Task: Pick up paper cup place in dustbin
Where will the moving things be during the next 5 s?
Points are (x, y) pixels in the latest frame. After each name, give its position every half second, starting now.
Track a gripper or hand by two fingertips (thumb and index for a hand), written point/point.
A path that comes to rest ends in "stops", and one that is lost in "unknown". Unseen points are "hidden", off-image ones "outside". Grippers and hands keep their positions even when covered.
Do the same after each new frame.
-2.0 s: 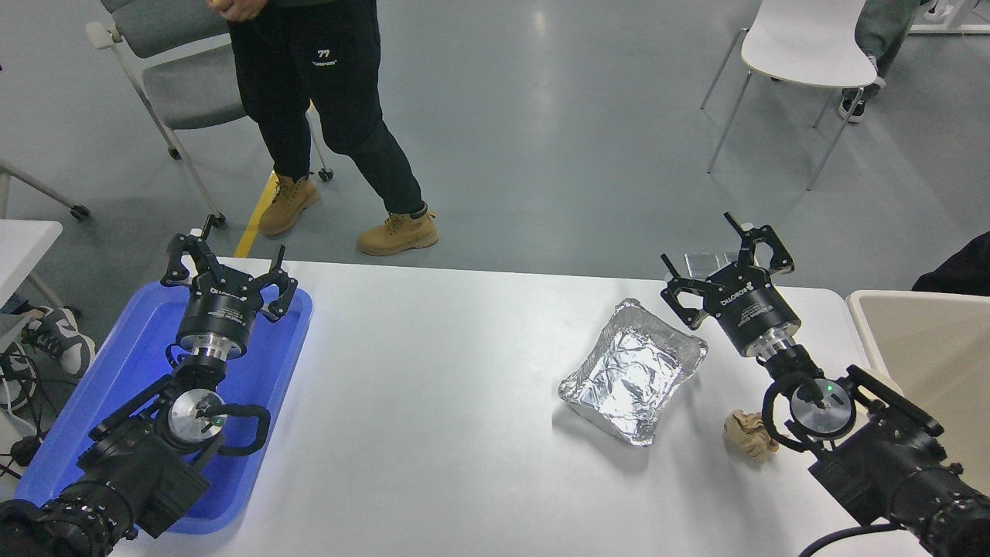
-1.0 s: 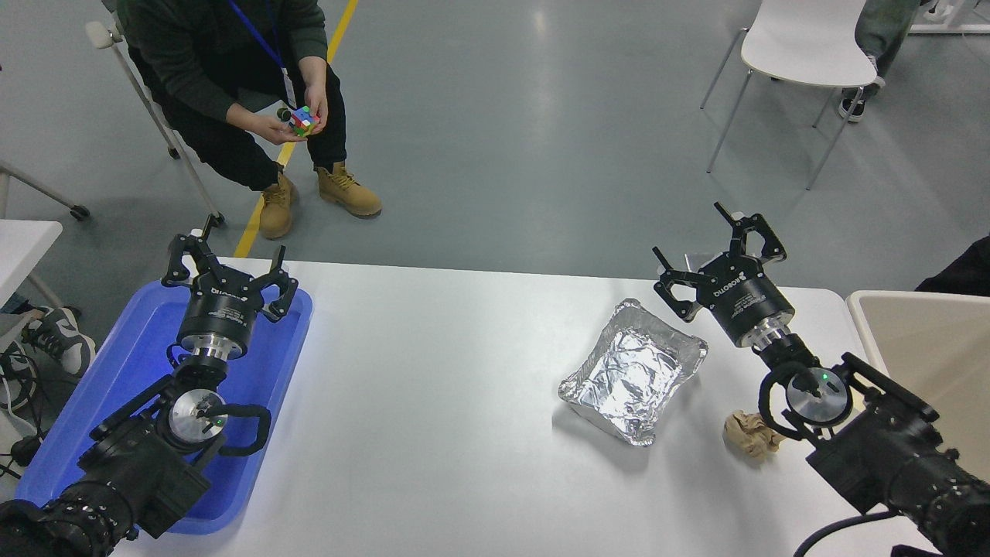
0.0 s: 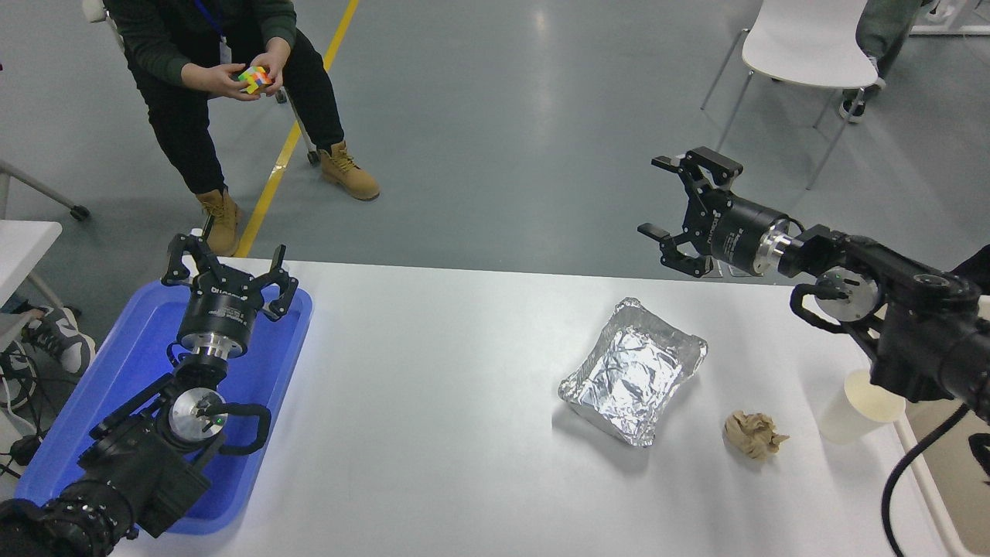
left hand: (244, 67)/(249, 87) (245, 68)/(252, 86) (249, 68)/(257, 85) (253, 67)/(260, 81) (251, 74)/(264, 89) (255, 74)/(261, 91) stops
right hand: (255, 63)/(265, 80) (261, 61)/(267, 79) (265, 63)/(270, 81) (269, 61)/(273, 78) (272, 63)/(276, 82) (269, 71)/(276, 89) stops
robot's right gripper: (652, 165)/(641, 228) (621, 200)/(648, 249) (655, 306)/(711, 314) (713, 363)/(779, 354) (745, 350)/(823, 347) (815, 348)/(898, 334) (887, 338)/(968, 324) (896, 374)/(974, 365) (890, 385)/(965, 379) (878, 395)/(949, 388) (903, 398)/(903, 398)

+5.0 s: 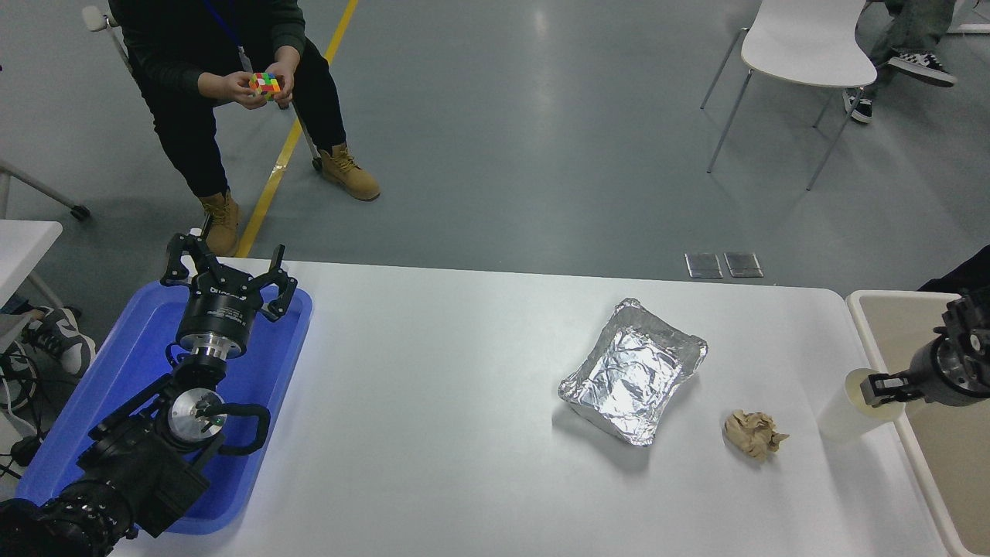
white paper cup: (860, 407) (866, 405) (869, 387) (927, 319) (966, 266) (975, 258) hidden hidden hidden (971, 421) hidden
multicoloured puzzle cube: (266, 87) (268, 94) (265, 94) (266, 98) (272, 92) (270, 96) (270, 96) (274, 96) (272, 99) stops
left hand: (254, 76)/(265, 97) (257, 82)/(258, 101) (254, 79)/(260, 105) (257, 86)/(263, 107) (262, 84)/(268, 96) (256, 88)/(265, 101) (255, 87)/(259, 107) (259, 87)/(268, 103) (258, 91)/(268, 114) stops
right hand: (269, 73)/(280, 91) (263, 77)/(282, 94) (272, 79)/(280, 99) (272, 80)/(282, 99) (274, 76)/(284, 95) (270, 79)/(283, 99) (270, 80)/(284, 100) (272, 81)/(286, 96) (270, 83)/(284, 101) (273, 88)/(290, 113) (271, 88)/(292, 110)
robot's right gripper: (903, 398)/(903, 398) (897, 400)/(897, 400) (899, 380)/(899, 380) (963, 308)/(963, 308) outside outside outside outside outside outside (981, 426)/outside

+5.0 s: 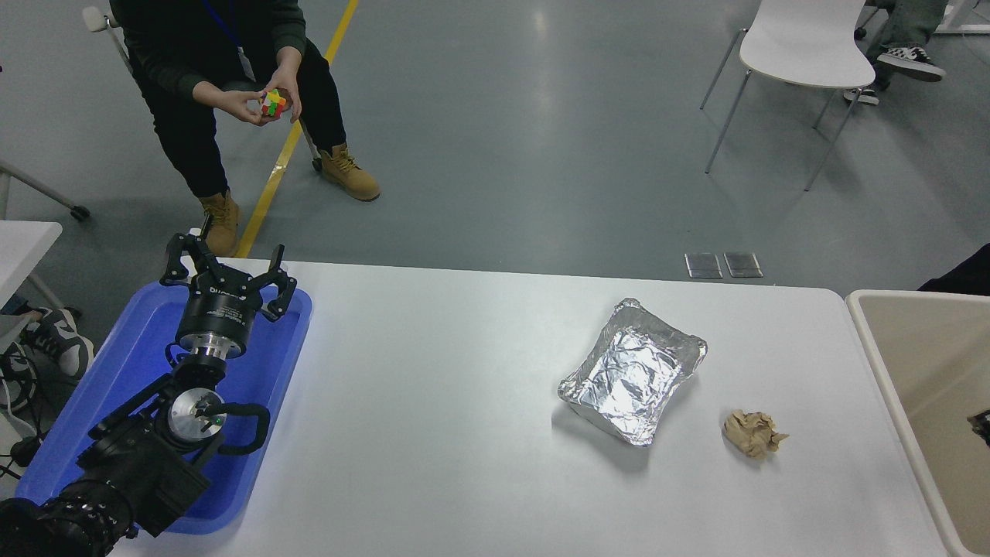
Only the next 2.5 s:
multicoloured puzzle cube: (274, 105) (274, 100) (274, 99) (274, 101) (271, 81) (266, 80)
left hand: (263, 94)/(265, 119) (261, 90)/(268, 103) (261, 91)/(270, 115) (261, 87)/(266, 109) (255, 78)/(269, 95) (252, 74)/(262, 93)
right hand: (271, 88)/(292, 110) (273, 84)/(286, 106) (271, 84)/(288, 101) (277, 84)/(289, 102) (280, 69)/(282, 89) (274, 68)/(280, 85)
robot's right gripper: (980, 426)/outside outside (958, 248)/outside (860, 234)/(934, 249) (766, 243)/(843, 242) (675, 291)/(754, 280)

